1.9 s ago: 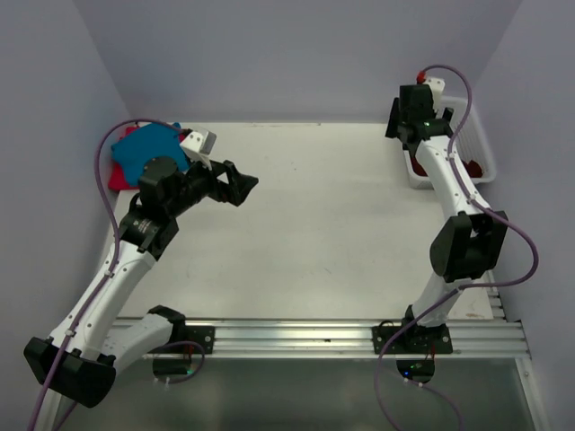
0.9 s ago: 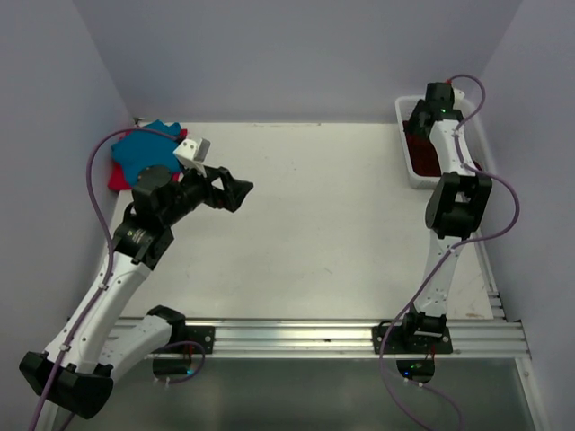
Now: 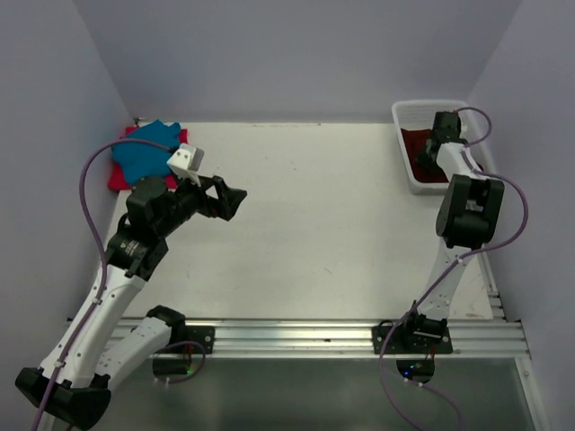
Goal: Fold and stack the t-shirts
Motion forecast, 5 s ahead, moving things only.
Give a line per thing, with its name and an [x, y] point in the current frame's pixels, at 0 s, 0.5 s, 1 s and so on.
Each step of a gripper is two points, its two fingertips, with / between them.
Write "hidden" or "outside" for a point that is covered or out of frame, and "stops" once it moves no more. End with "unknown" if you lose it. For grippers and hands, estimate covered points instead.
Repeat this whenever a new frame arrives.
dark red t-shirt: [438, 157] [417, 138] [367, 137] [297, 179] [268, 245] stops
robot's left gripper: [216, 180]/[245, 191] [220, 184]/[248, 195] [222, 185]/[249, 197] [219, 187]/[247, 199] [217, 188]/[245, 200] [218, 191]/[246, 202] [226, 221]/[251, 226] [250, 234]/[250, 234] [256, 220]/[256, 220] [258, 212]/[271, 216] [268, 234]/[268, 234]
robot's right gripper: [422, 164]/[423, 164] [430, 118]/[431, 118] [382, 114]/[383, 114] [317, 151]/[310, 150] [314, 164]/[305, 163] [304, 134]/[320, 126] [334, 183]/[362, 174] [335, 195]/[364, 185] stops

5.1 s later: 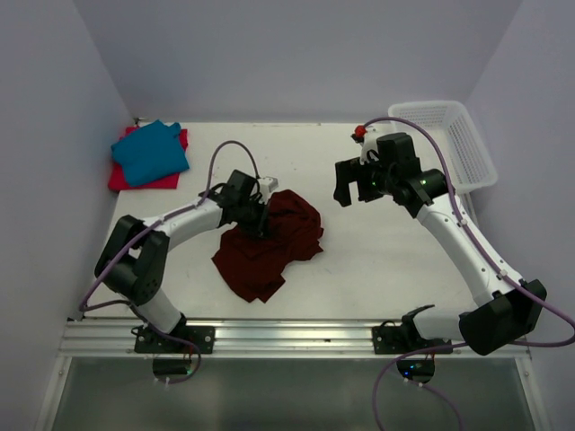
dark red t-shirt: [269, 244] [266, 203] [262, 162] [214, 162] [221, 169] [296, 171] [274, 233] stops
robot's left gripper: [269, 235]/[269, 235] [271, 136]/[271, 136] [272, 127]/[272, 127] [215, 105]/[215, 105] [256, 99]/[256, 99] [255, 128]/[255, 128] [248, 228]/[248, 228] [243, 215]/[243, 215] stops
robot's right gripper: [336, 195]/[364, 186] [336, 195]/[364, 186] [338, 194]/[368, 185] [339, 192]/[369, 183] [339, 192]/[369, 184] [341, 193]/[371, 185] [329, 194]/[357, 188] [316, 224]/[343, 218] [336, 223]/[362, 223] [350, 218]/[368, 221] [340, 224]/[355, 227]

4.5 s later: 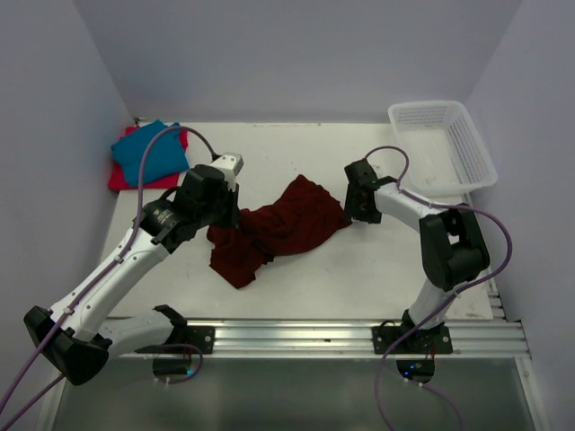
dark red t-shirt: [273, 231] [273, 231] [273, 230] [276, 229] [284, 231] [291, 230] [291, 230] [291, 230] [291, 230] [291, 226] [284, 212]
robot's left gripper: [239, 213]/[239, 213] [240, 214]/[240, 214] [239, 214]/[239, 214] [238, 218]/[240, 218] [224, 231]/[254, 238] [229, 262]/[256, 269] [237, 263]/[262, 269] [236, 257]/[261, 262] [241, 255]/[254, 257] [247, 243]/[247, 243] [215, 175]/[215, 175]
robot's right gripper: [351, 219]/[368, 221] [340, 223]/[354, 227] [347, 225]/[347, 225] [362, 173]/[362, 173] [373, 174]/[373, 174] [377, 168]/[377, 168] [377, 168]/[377, 168] [377, 169]/[377, 169] [377, 172]/[377, 172] [378, 172]/[378, 172] [392, 168]/[392, 168]

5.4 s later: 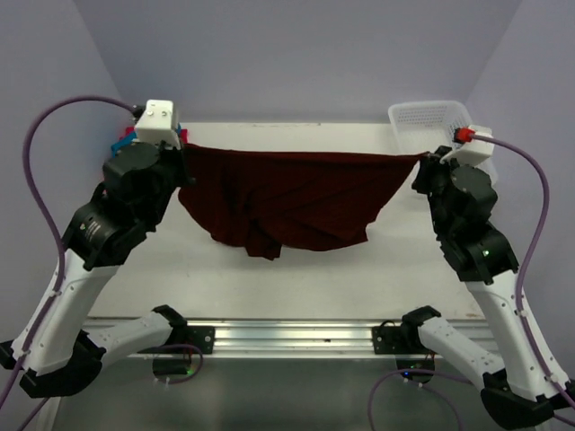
dark red t-shirt: [289, 196] [214, 207] [123, 229] [233, 233] [242, 246] [249, 258] [254, 268] [253, 268] [247, 267] [250, 264] [273, 250]
robot's left gripper: [183, 147]/[183, 147] [108, 123]/[108, 123] [121, 112]/[121, 112] [252, 142]/[252, 142] [242, 167]/[242, 167] [223, 188]/[223, 188] [196, 181]/[196, 181] [189, 182]/[189, 182] [184, 184]/[184, 184] [184, 188]/[184, 188] [187, 194]/[187, 194]
robot's right gripper: [426, 155]/[426, 155] [470, 150]/[470, 150] [449, 142]/[449, 142] [403, 171]/[403, 171] [398, 177]/[398, 177] [355, 200]/[374, 202] [330, 249]/[340, 251] [315, 270]/[325, 271] [315, 278]/[318, 278] [324, 266]/[324, 266] [362, 227]/[362, 227]

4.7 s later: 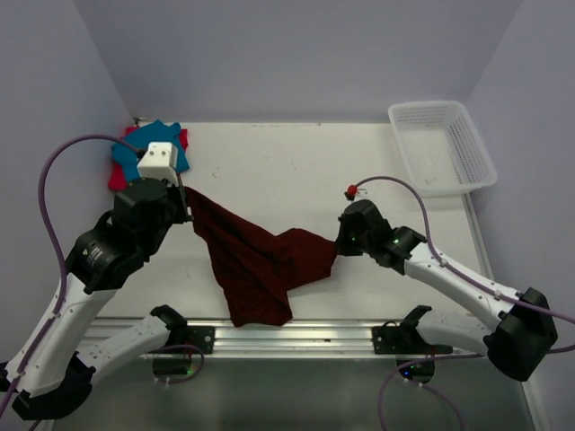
dark red t-shirt: [261, 258] [284, 244] [294, 242] [292, 232] [281, 212] [279, 214] [293, 218] [313, 221] [317, 223] [301, 221] [274, 205]
robot's left gripper: [186, 191]/[186, 191] [186, 197]/[186, 197] [180, 206]/[180, 206] [171, 183]/[171, 183] [137, 145]/[137, 145] [137, 147]/[137, 147] [211, 172]/[211, 172] [244, 144]/[244, 144] [253, 136]/[253, 136] [241, 139]/[241, 139] [232, 106]/[232, 106]
robot's right gripper: [336, 244]/[336, 244] [389, 220]/[389, 220] [420, 215]/[420, 215] [434, 201]/[434, 201] [446, 179]/[446, 179] [451, 175]/[451, 175] [446, 178]/[446, 178] [461, 183]/[461, 183] [449, 187]/[449, 187] [412, 187]/[412, 187] [337, 231]/[337, 231]

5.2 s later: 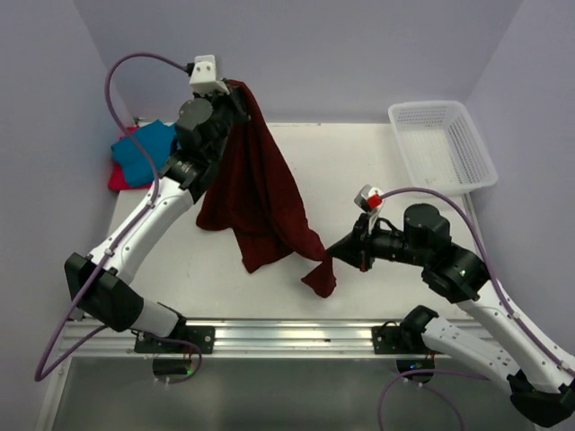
dark red t-shirt: [261, 194] [273, 193] [279, 197] [279, 210] [279, 231] [279, 252] [307, 258] [290, 264] [280, 265] [275, 266] [289, 257]
robot's left gripper: [241, 86]/[241, 86] [268, 80]/[268, 80] [287, 96]/[287, 96] [250, 129]/[250, 129] [223, 188]/[223, 188] [317, 156]/[317, 156] [334, 192]/[334, 192] [245, 209]/[245, 209] [218, 211]/[218, 211] [213, 215]/[213, 215] [213, 217]/[213, 217]
robot's right gripper: [327, 250]/[327, 250] [324, 295]/[325, 270] [338, 226]/[369, 217] [353, 208]/[387, 211] [329, 209]/[361, 210] [366, 202]/[399, 205] [374, 205]/[409, 208] [349, 212]/[383, 212] [308, 242]/[333, 239] [304, 246]/[304, 246] [332, 215]/[332, 215]

